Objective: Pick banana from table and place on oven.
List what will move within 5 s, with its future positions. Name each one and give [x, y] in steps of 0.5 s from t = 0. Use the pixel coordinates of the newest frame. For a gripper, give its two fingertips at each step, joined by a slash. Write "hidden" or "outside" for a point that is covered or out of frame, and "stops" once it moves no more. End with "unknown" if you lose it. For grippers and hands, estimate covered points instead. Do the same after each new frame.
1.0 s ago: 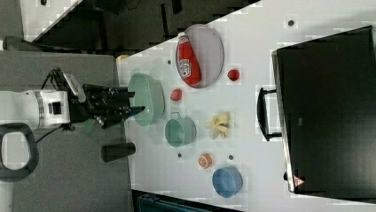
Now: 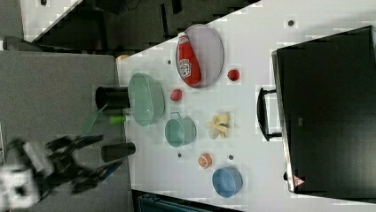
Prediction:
plush peeled banana: [219, 125] [219, 125] [219, 125] [218, 125] [214, 125] [197, 120] [181, 116] [205, 120] [233, 125] [260, 129] [286, 128]
black two-finger gripper: [103, 137]/[123, 162] [141, 130]/[158, 152] [178, 124]/[194, 143] [212, 119]/[225, 134] [209, 127]/[222, 136] [193, 123]/[205, 131] [176, 120]/[188, 126] [199, 125]/[211, 132] [225, 131]/[238, 139] [252, 137]/[265, 146] [259, 132]/[275, 144]

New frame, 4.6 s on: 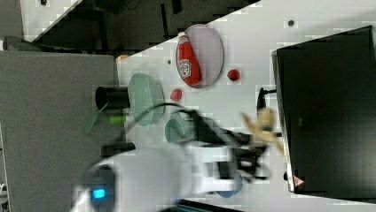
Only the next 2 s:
plush peeled banana: [264, 130] [289, 128] [314, 125] [340, 122] [341, 122]
black two-finger gripper: [255, 138]/[268, 146] [260, 131]/[276, 144] [264, 125]/[283, 141] [269, 119]/[291, 139] [149, 119]/[175, 141]

